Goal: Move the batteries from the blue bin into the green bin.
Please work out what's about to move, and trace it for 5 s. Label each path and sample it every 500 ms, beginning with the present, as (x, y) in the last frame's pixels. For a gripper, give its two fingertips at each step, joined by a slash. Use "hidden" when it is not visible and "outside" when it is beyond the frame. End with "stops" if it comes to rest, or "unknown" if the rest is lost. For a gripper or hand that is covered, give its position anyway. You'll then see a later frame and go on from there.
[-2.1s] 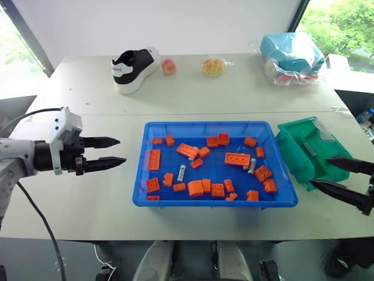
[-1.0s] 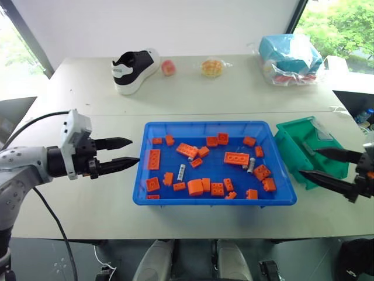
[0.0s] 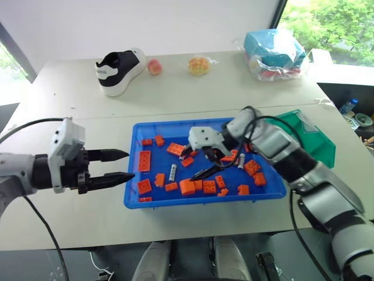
grey battery: (173, 172) (168, 172) (170, 170) (174, 167) (289, 122) hidden hidden hidden hidden hidden hidden
long orange brick: (178, 150) (173, 150) (172, 150) (172, 150) (177, 149) (172, 150) (175, 150) (166, 152) (159, 153) stops
left gripper: (130, 155)/(136, 175) (123, 158)/(131, 178) (123, 154)/(131, 174) (126, 149)/(134, 169) (140, 142)/(146, 162) (146, 138)/(151, 157) (139, 145)/(145, 164) (134, 146)/(141, 165) (135, 144)/(142, 163) (137, 143)/(144, 163) (144, 145)/(149, 165)
right gripper: (181, 156)/(190, 180) (164, 156)/(176, 179) (164, 161)/(173, 177) (172, 164)/(174, 171) (273, 105)/(271, 107) (276, 88)/(256, 99) (190, 133)/(178, 145) (171, 148)/(163, 157) (178, 137)/(169, 148) (194, 127)/(182, 141) (196, 145)/(182, 156)

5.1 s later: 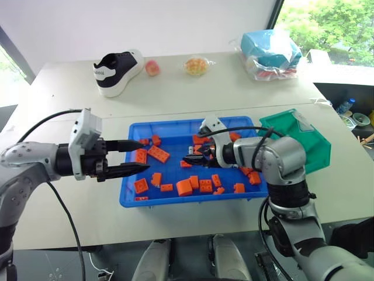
grey battery: (191, 153) (191, 153) (191, 153) (190, 153) (194, 146) (245, 131) (292, 143) hidden hidden hidden hidden
long orange brick: hidden hidden hidden hidden hidden (223, 154) (221, 154) (222, 155) (223, 157) (200, 162) (177, 169)
small orange brick: (198, 150) (198, 151) (198, 152) (200, 152) (204, 152) (205, 153) (203, 153) (204, 153) (205, 153) hidden hidden
left gripper: (145, 145)/(150, 166) (145, 144)/(150, 165) (145, 144)/(151, 165) (146, 143)/(152, 163) (147, 142)/(153, 162) (155, 140)/(161, 159) (165, 137)/(169, 156) (167, 140)/(170, 160) (167, 145)/(170, 166) (164, 145)/(168, 166) (162, 142)/(166, 166)
right gripper: (196, 149)/(182, 159) (194, 147)/(181, 160) (191, 145)/(179, 161) (189, 148)/(181, 159) (193, 144)/(190, 147) (243, 125)/(240, 128) (277, 128)/(271, 137) (250, 127)/(238, 143) (227, 146)/(222, 158) (200, 150)/(193, 165) (202, 148)/(188, 164)

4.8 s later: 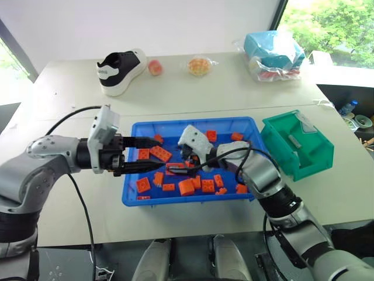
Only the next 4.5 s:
grey battery: hidden (227, 155) (228, 156) (259, 156) (299, 157) hidden hidden hidden hidden hidden
grey battery: hidden (237, 161) hidden hidden (237, 161) (238, 161) (234, 160) (233, 161) (235, 162) (226, 158)
left gripper: (161, 143)/(165, 164) (163, 141)/(168, 169) (165, 137)/(170, 166) (167, 136)/(172, 165) (169, 134)/(174, 163) (171, 132)/(175, 160) (166, 134)/(172, 163) (165, 131)/(172, 160) stops
right gripper: (179, 151)/(167, 169) (237, 143)/(220, 156) (231, 146)/(219, 160) (257, 136)/(246, 148) (293, 119)/(278, 132) (242, 141)/(244, 164) (236, 145)/(241, 164) (231, 149)/(239, 169) (227, 153)/(236, 173) (223, 155)/(223, 161)

